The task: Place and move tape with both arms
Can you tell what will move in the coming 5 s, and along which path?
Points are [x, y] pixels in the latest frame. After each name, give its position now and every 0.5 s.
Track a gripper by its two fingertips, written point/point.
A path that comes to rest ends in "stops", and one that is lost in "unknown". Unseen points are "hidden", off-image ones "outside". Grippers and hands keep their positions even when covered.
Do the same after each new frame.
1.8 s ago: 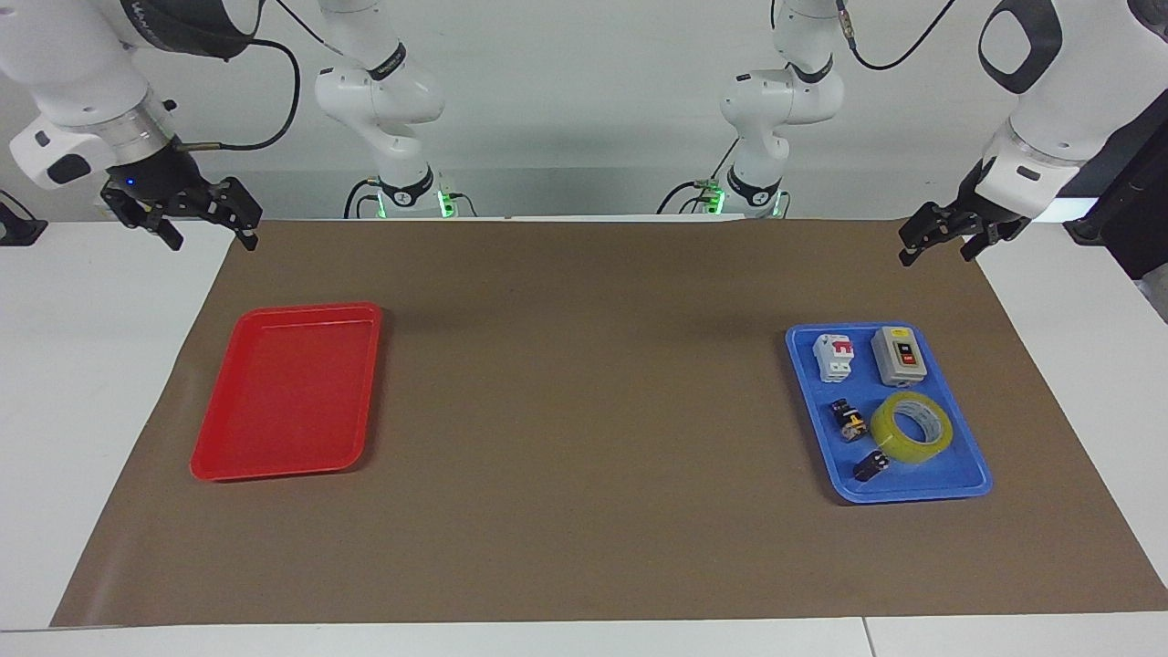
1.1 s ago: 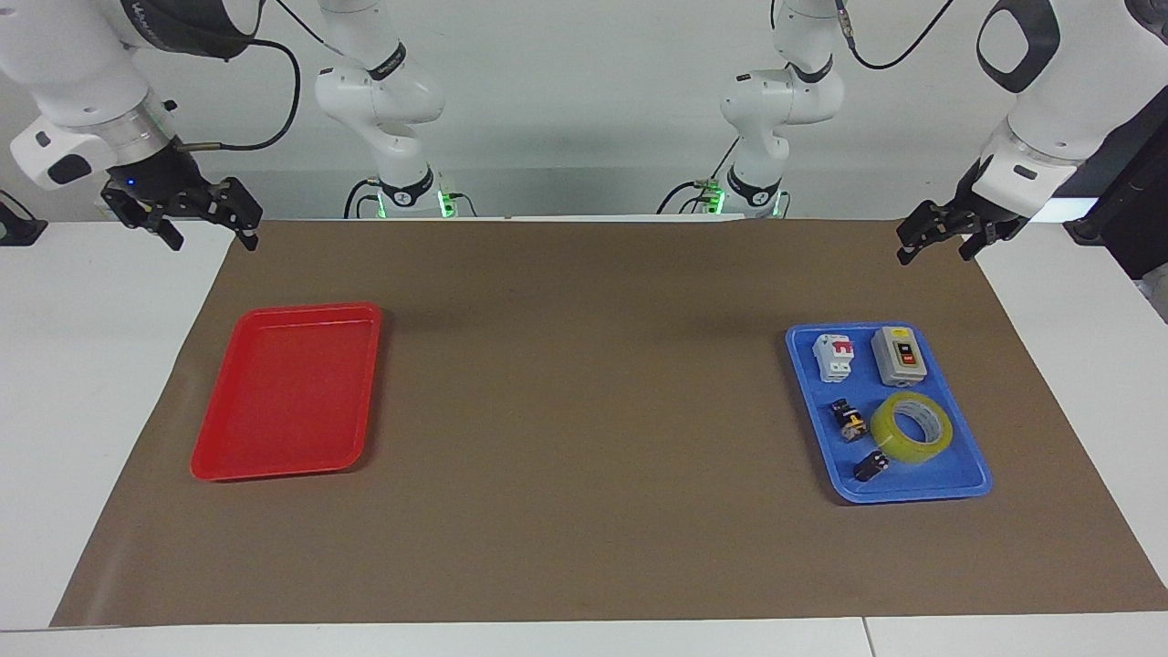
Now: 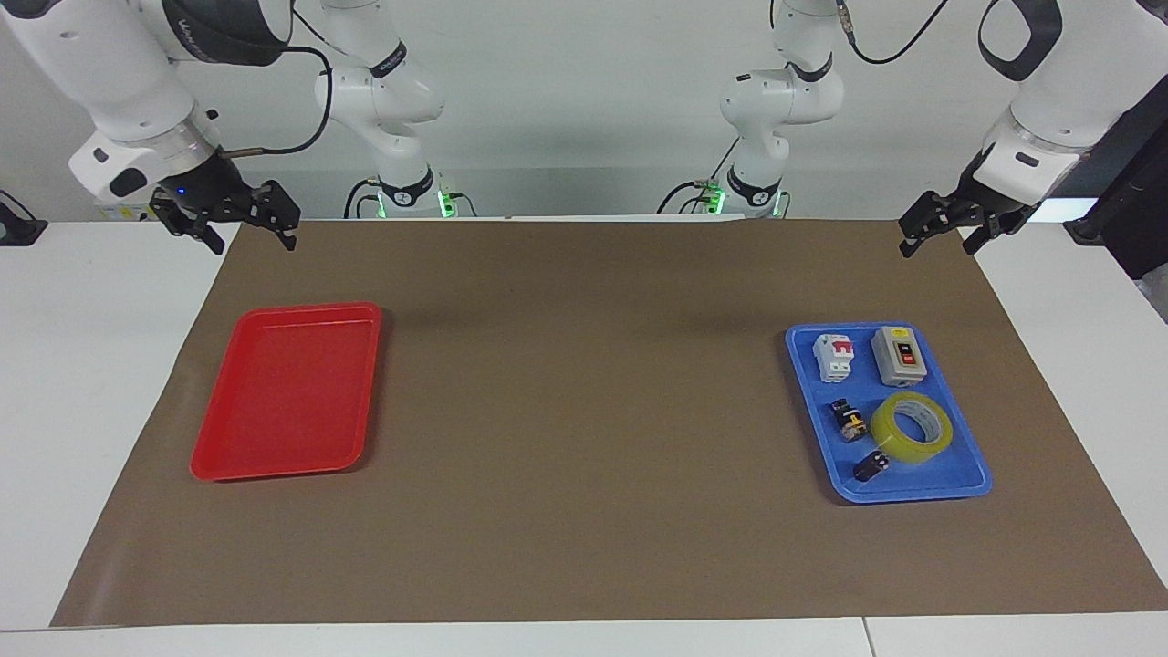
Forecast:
yellow tape roll: [911, 427] [911, 427] [911, 427] [911, 427] [911, 427] [911, 427] [923, 406] [868, 402] [743, 401] [628, 390] [565, 379]
robot's left gripper: [913, 250]/[971, 247] [918, 306]/[975, 301] [946, 391]/[999, 386] [936, 429]/[987, 425] [917, 429]/[964, 425] [914, 430]/[945, 428] [942, 416]/[953, 415] [905, 403]/[916, 401] [768, 406]/[779, 404] [633, 389]/[643, 386] [577, 382]/[588, 381]
robot's right gripper: [221, 248]/[288, 244] [285, 270]/[351, 260] [341, 313]/[405, 305] [399, 349]/[459, 342] [402, 351]/[459, 344] [402, 348]/[458, 342] [402, 348]/[458, 342] [402, 348]/[458, 342] [402, 348]/[458, 342] [367, 354]/[424, 350] [353, 356]/[410, 352]

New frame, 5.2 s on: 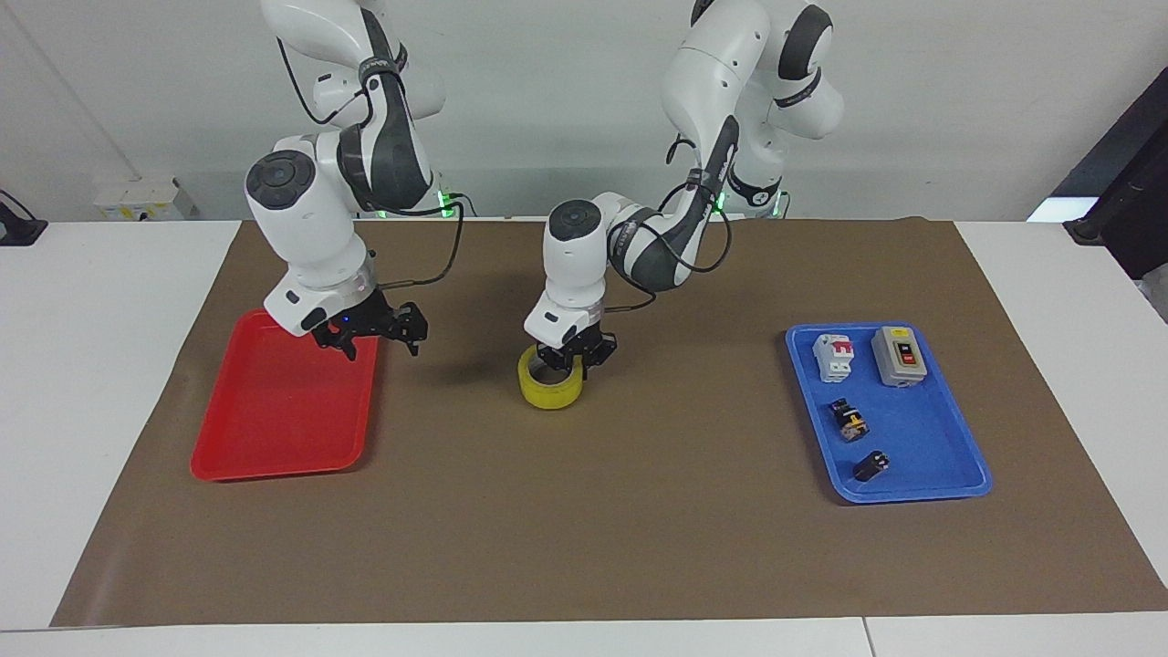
yellow tape roll: [551, 376] [553, 374] [553, 374] [553, 374] [553, 374] [553, 374] [553, 374] [551, 377] [468, 384] [321, 368] [295, 375]
robot's left gripper: [571, 380]/[582, 379] [561, 378]/[605, 371] [692, 337]/[744, 326] [809, 316]/[863, 306] [888, 265]/[945, 257] [919, 256]/[978, 250] [907, 252]/[965, 247] stops
robot's right gripper: [355, 356]/[413, 352] [359, 356]/[417, 351] [439, 345]/[495, 340] [515, 359]/[567, 355] [494, 390]/[546, 389] [497, 381]/[548, 381] [498, 381]/[546, 381] [520, 380]/[531, 380] [442, 389]/[454, 388] [275, 377]/[287, 373] [261, 386]/[273, 382]

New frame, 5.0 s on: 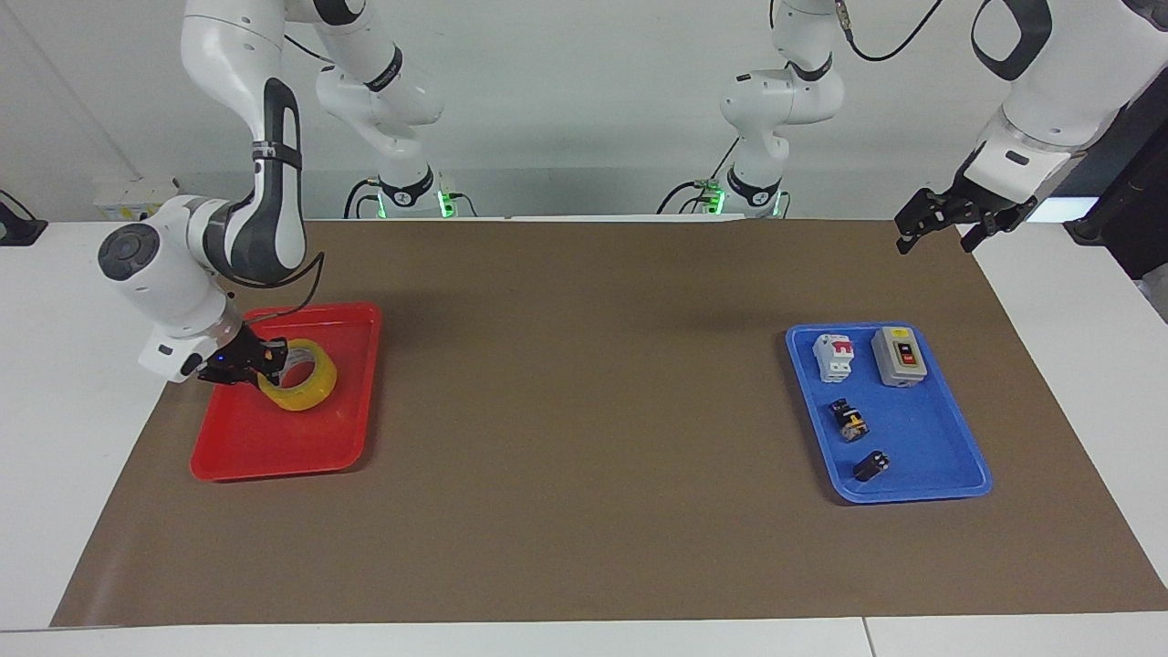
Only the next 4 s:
robot's right gripper: [261, 385]/[273, 382] [249, 390]/[272, 383] [216, 355]/[277, 342] [192, 273]/[262, 265] [198, 232]/[268, 226] stops

